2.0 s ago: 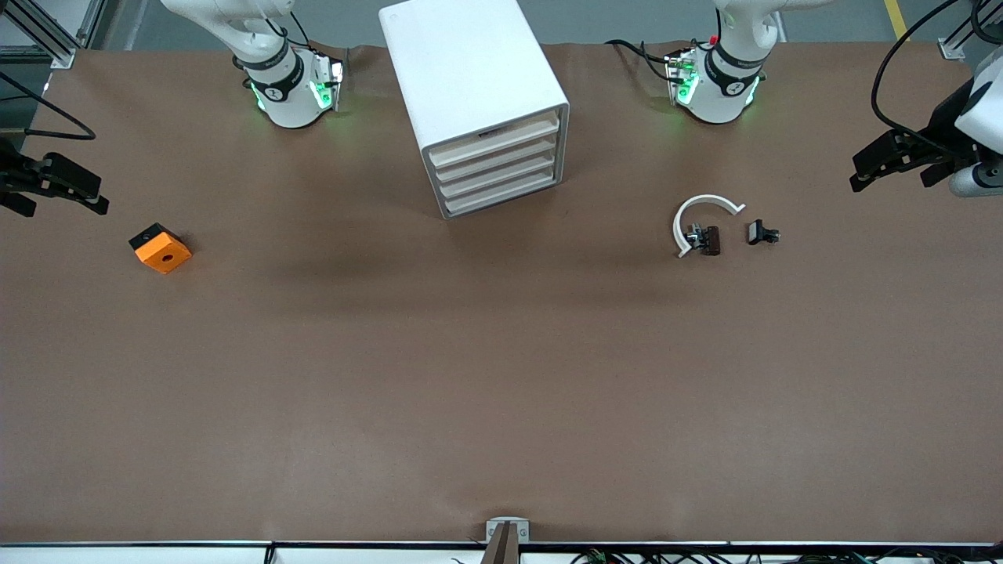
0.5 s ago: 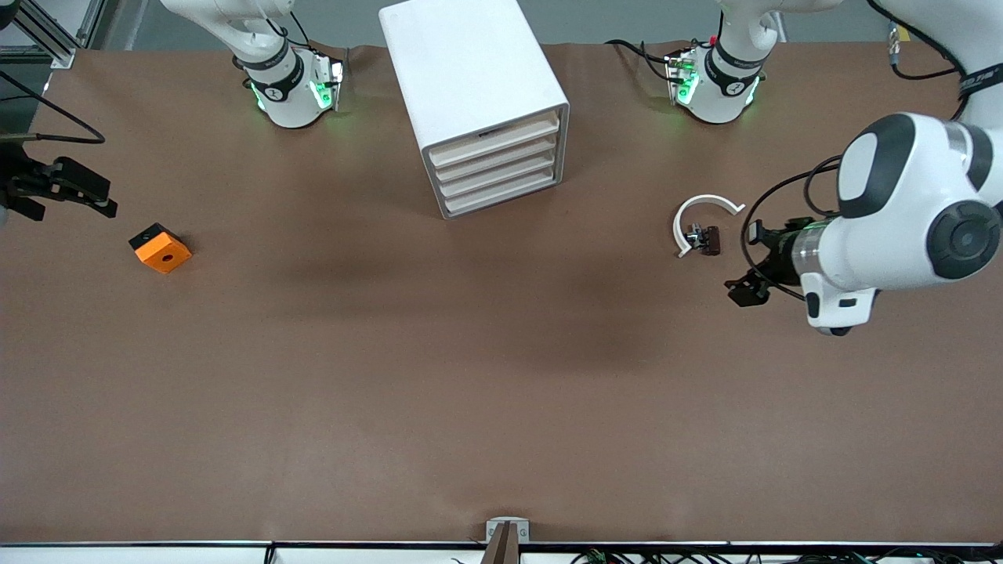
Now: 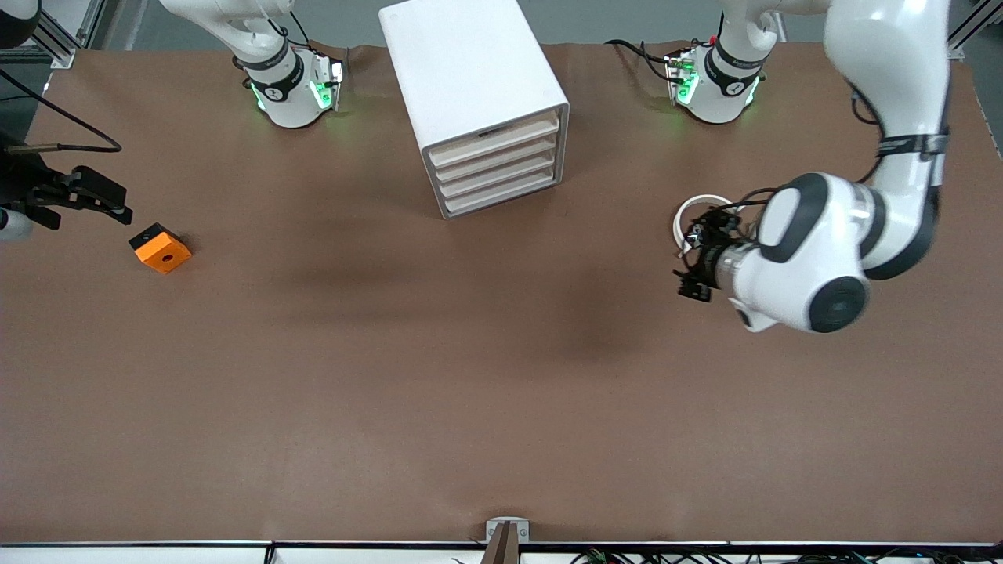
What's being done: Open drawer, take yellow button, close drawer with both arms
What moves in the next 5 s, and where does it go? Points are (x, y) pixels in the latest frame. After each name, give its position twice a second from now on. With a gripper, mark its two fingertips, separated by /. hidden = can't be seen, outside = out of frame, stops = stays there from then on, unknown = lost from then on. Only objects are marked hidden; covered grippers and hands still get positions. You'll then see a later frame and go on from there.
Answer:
white top drawer: (483, 103) (483, 103) (483, 103) (483, 103) (483, 103) (483, 103) (485, 110) (492, 127) (498, 143) (501, 155) (501, 155)
robot's left gripper: (676, 269)/(692, 222) (609, 237)/(617, 191) (578, 211)/(582, 170) (549, 192)/(550, 161) (520, 169)/(523, 144) (506, 153)/(507, 131) (504, 145)/(503, 135) (508, 151)/(507, 146) (527, 188)/(527, 183) (544, 229)/(543, 207) (591, 290)/(595, 246)
robot's right gripper: (62, 223)/(128, 218) (104, 245)/(169, 236) (169, 252)/(232, 235) (254, 242)/(314, 229) (301, 236)/(360, 228) (320, 232)/(379, 227) (319, 233)/(378, 228) (294, 243)/(353, 241) (309, 235)/(366, 241) (397, 191)/(443, 217) (447, 182)/(485, 214)

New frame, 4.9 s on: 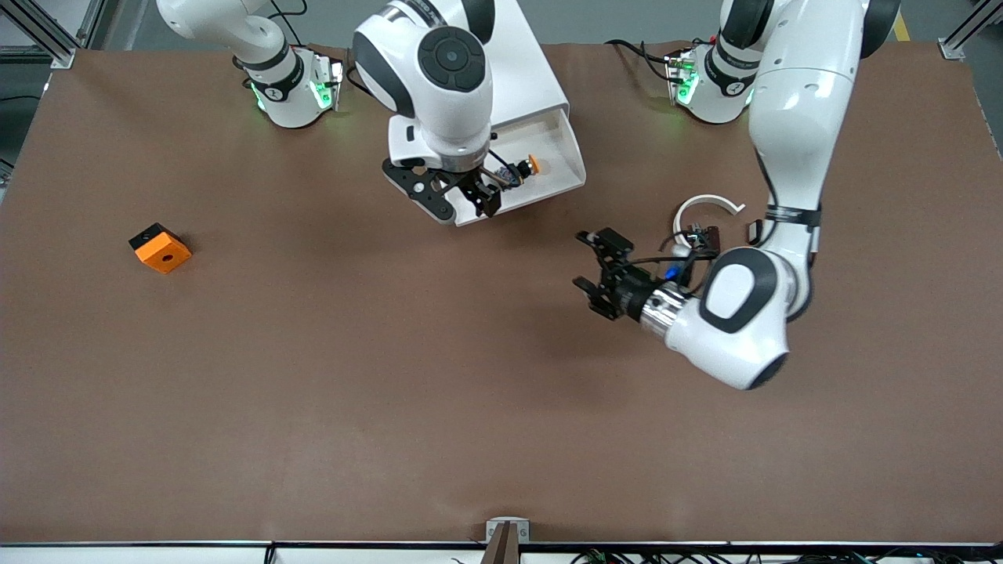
robot's left gripper: (574, 275)/(576, 233) (657, 346)/(657, 295) (719, 349)/(726, 296) (749, 339)/(777, 295) (757, 334)/(796, 300) (755, 325)/(797, 294) (754, 323)/(796, 292) (749, 323)/(790, 293) stops
robot's right gripper: (439, 179)/(477, 210) (463, 182)/(499, 214) (482, 170)/(516, 203) (485, 175)/(518, 207) (494, 180)/(515, 200) (502, 169)/(524, 189) (500, 165)/(527, 190) (503, 154)/(535, 186) (509, 149)/(538, 180) (517, 164)/(536, 184) (520, 167)/(535, 183)

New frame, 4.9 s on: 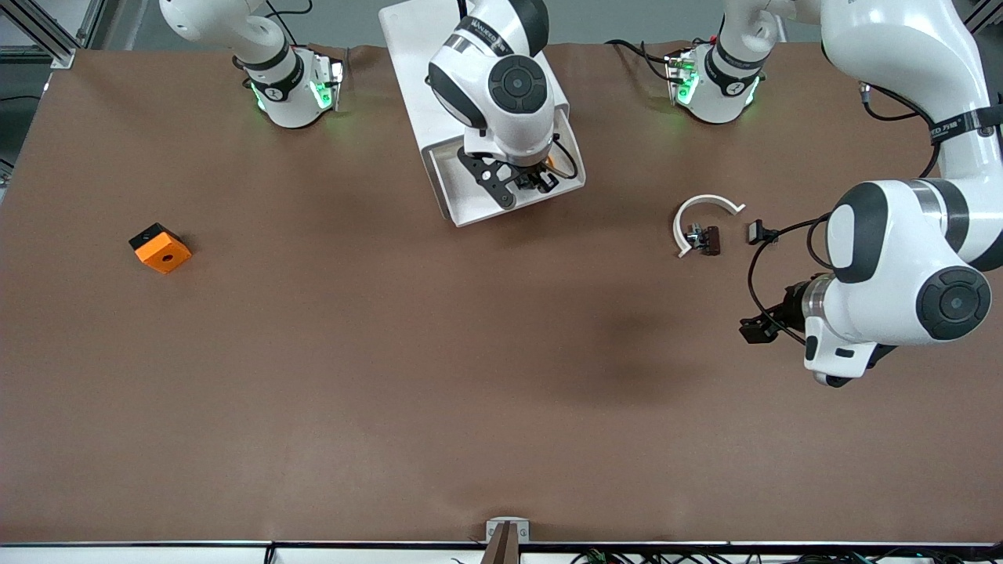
white top drawer: (501, 155) (501, 155) (501, 155) (501, 155) (501, 155) (501, 155) (497, 142) (491, 126) (487, 115) (484, 107) (483, 103)
yellow button with black body: (534, 171) (519, 171) (448, 174) (322, 191) (259, 235) (196, 280) (191, 297) (198, 307) stops
robot's left gripper: (746, 324)/(787, 294) (712, 321)/(755, 294) (666, 317)/(709, 292) (616, 309)/(656, 286) (578, 264)/(622, 246) (545, 229)/(589, 217) (518, 206)/(562, 195) (494, 175)/(537, 166) (485, 158)/(528, 149) (493, 174)/(535, 162) (570, 256)/(611, 234)
robot's right gripper: (520, 167)/(535, 183) (505, 165)/(520, 184) (432, 170)/(450, 189) (307, 194)/(334, 203) (211, 253)/(238, 255) (176, 296)/(200, 296) (170, 307)/(191, 306) (186, 315)/(206, 313) (191, 318)/(211, 317) (174, 323)/(214, 320) (140, 327)/(188, 322)

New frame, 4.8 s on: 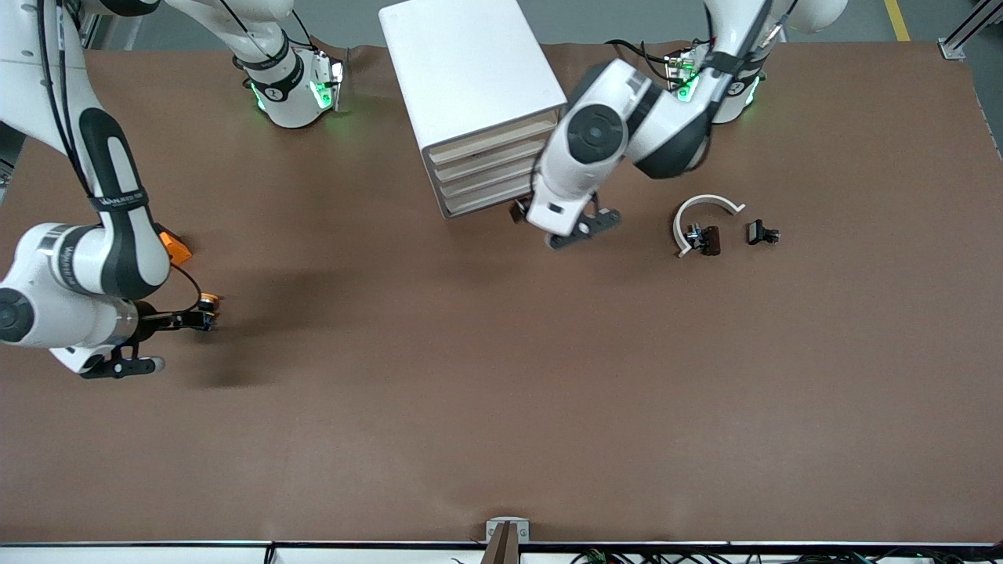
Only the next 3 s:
robot's left gripper: (523, 215)/(565, 198) (627, 284)/(668, 261) (762, 324)/(809, 303) (887, 326)/(937, 304) (911, 233)/(972, 222) (865, 173)/(931, 167) (858, 169)/(924, 163)
robot's right gripper: (155, 325)/(198, 321) (146, 315)/(197, 312) (106, 272)/(166, 269) (56, 237)/(125, 237) (45, 230)/(115, 228) stops

